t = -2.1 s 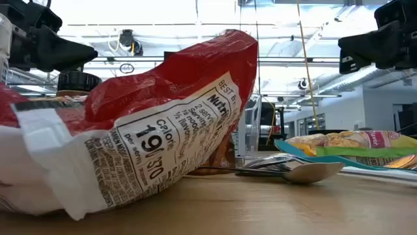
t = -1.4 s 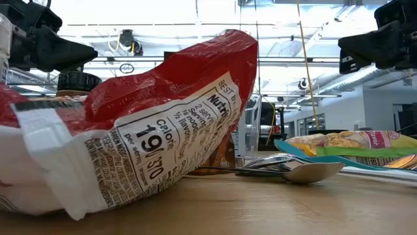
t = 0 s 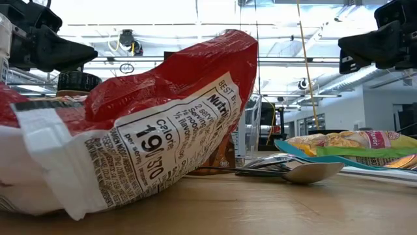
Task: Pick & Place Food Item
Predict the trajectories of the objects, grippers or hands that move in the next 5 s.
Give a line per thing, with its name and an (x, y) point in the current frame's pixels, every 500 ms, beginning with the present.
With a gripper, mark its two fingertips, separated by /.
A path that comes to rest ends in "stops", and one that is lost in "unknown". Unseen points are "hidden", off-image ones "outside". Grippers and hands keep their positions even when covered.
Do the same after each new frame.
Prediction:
robot's left gripper: (97, 54)/(93, 50) (97, 54)/(93, 50) (96, 23)/(92, 18) (104, 26)/(102, 20) (106, 32)/(99, 8) (86, 95)/(87, 80) (68, 116)/(70, 108) (67, 117)/(70, 108) (54, 139)/(61, 134) (54, 141)/(58, 138) (64, 124)/(67, 118)

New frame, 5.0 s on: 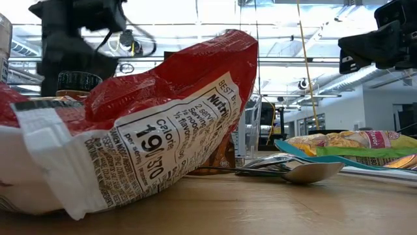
small white spice jar: hidden hidden (139, 23) (136, 55) hidden hidden hidden hidden hidden hidden hidden
robot's left gripper: (64, 124)/(67, 118) (128, 40)/(130, 27) (135, 26)/(141, 21) (131, 67)/(138, 65) (112, 110)/(120, 109) (107, 124)/(116, 124) (109, 132)/(118, 132) (109, 137)/(118, 137) (106, 137)/(121, 137) (114, 110)/(128, 108) (132, 64)/(141, 53)

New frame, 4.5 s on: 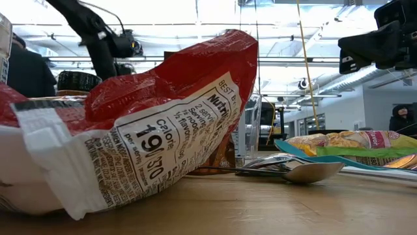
orange spice jar with black cap: (76, 123) (76, 123) (76, 123) (76, 123) (76, 123) (76, 123) (77, 122) (79, 122) (79, 122) (86, 119) (86, 119)
robot's left gripper: (114, 110)/(128, 108) (132, 64)/(141, 53) (148, 46)/(151, 26) (163, 19)/outside (115, 4)/outside (93, 57)/(75, 34) (97, 70)/(83, 55) (97, 86)/(82, 71) (95, 86)/(81, 70) (119, 68)/(102, 35) (115, 74)/(97, 46)

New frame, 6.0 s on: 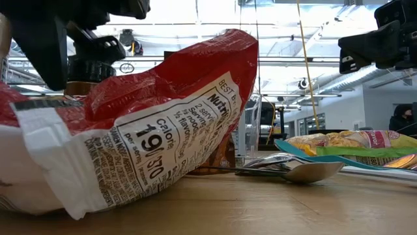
orange spice jar with black cap: (85, 118) (85, 118) (85, 118) (96, 116) (104, 116) (109, 83) (114, 51) (125, 72) hidden hidden hidden
robot's left gripper: (99, 106)/(63, 90) (107, 99)/(77, 78) (106, 98)/(78, 83) (116, 93)/(89, 77) (116, 94)/(94, 84) (101, 51)/(93, 33) (109, 41)/(115, 32) (121, 64)/(130, 61) (124, 99)/(133, 97) (126, 116)/(136, 114) (122, 124)/(132, 123)

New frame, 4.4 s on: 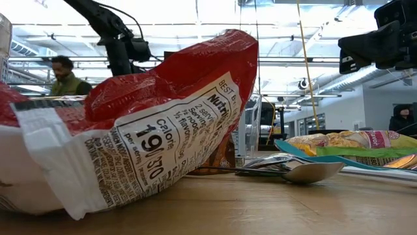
robot's left gripper: (127, 112)/(137, 111) (122, 124)/(132, 124) (120, 124)/(130, 124) (118, 126)/(135, 125) (133, 90)/(149, 85) (153, 35)/(161, 13) (162, 2)/outside (165, 45)/(152, 21) (169, 80)/(157, 67) (164, 93)/(148, 77) (166, 94)/(150, 81)

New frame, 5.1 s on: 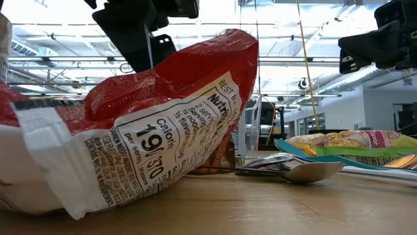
green spice jar: hidden hidden hidden hidden hidden hidden hidden (154, 38) (143, 44) (126, 65) hidden
robot's left gripper: (166, 94)/(149, 81) (166, 92)/(154, 84) (167, 93)/(150, 85) (167, 93)/(152, 86) (162, 103)/(145, 98) (166, 99)/(151, 94) (166, 79)/(155, 71) (160, 22)/(161, 11) (142, 38)/(147, 34) (120, 66)/(128, 64) (101, 103)/(112, 103)

